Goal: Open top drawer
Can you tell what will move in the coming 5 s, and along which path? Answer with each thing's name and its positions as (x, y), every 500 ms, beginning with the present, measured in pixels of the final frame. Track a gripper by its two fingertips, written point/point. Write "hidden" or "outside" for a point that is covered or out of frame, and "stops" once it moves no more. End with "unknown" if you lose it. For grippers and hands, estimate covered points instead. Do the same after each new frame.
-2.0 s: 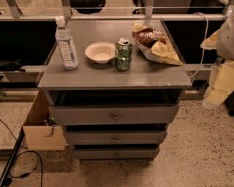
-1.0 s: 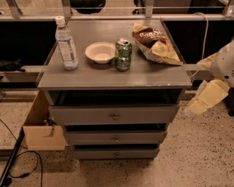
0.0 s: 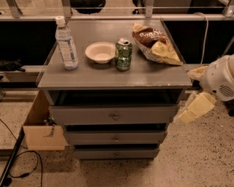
robot gripper with yellow fingers: (188, 73)/(177, 121) (180, 80)/(169, 127) (176, 87)/(166, 134) (163, 104)/(152, 147) (156, 108)/(146, 150) (154, 105)/(143, 145) (151, 101)/(140, 138) (150, 98)/(139, 135) (148, 96)/(137, 131) (148, 97)/(136, 132) (147, 98)/(136, 127)

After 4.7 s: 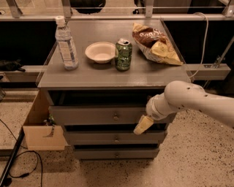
robot gripper with yellow fingers: (148, 98)/(136, 132) (146, 99)/(136, 124) (146, 100)/(138, 118) (145, 100)/(140, 115) (145, 100)/(140, 115) (145, 101)/(140, 115) (145, 103)/(141, 115) (145, 104)/(141, 116) (147, 103)/(141, 120) (149, 100)/(141, 126) (151, 98)/(141, 132)

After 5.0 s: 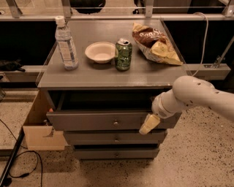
gray top drawer: (114, 112) (114, 114) (114, 115) (114, 118) (114, 119) stops
robot gripper with yellow fingers: (151, 98)/(141, 132) (150, 104)/(143, 127) (148, 109)/(145, 121) (150, 115)/(148, 126) (151, 121)/(151, 128) (150, 120)/(150, 128) (150, 120)/(150, 127) (151, 120)/(148, 134) (152, 117)/(148, 138) (153, 116)/(149, 138) (152, 117)/(150, 127)

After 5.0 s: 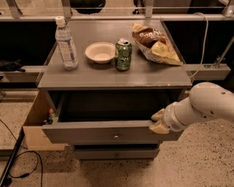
gray top drawer: (114, 119) (114, 121) (114, 122) (114, 123) (114, 123) (114, 123) (114, 123) (114, 123) (114, 124) (114, 125) (114, 126)
robot gripper with yellow fingers: (152, 117)/(150, 127) (153, 120)/(152, 128) (154, 124)/(153, 128) (155, 126)/(154, 129) (155, 126)/(154, 129) (157, 122)/(154, 134) (162, 109)/(154, 150) (161, 111)/(152, 150) (160, 115)/(152, 148) (159, 121)/(154, 145) (158, 127)/(156, 141)

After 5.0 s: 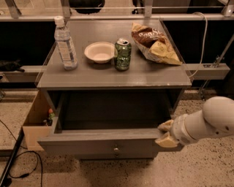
gray top drawer: (114, 126) (114, 127) (114, 128) (114, 129) (114, 129) (114, 129) (114, 129) (114, 129) (114, 130) (114, 131) (114, 132)
robot gripper with yellow fingers: (158, 127)/(156, 141) (159, 130)/(157, 143) (161, 132)/(158, 146) (162, 132)/(159, 149) (164, 130)/(160, 155) (166, 127)/(160, 161) (164, 130)/(158, 156) (162, 135)/(158, 149) (161, 136)/(158, 150) (162, 138)/(159, 152) (163, 140)/(160, 155)

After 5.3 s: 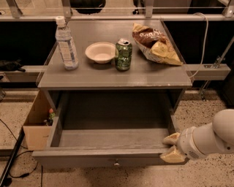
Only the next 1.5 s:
robot gripper with yellow fingers: (163, 141)/(161, 156) (164, 144)/(161, 159) (164, 144)/(162, 160) (167, 141)/(162, 166)

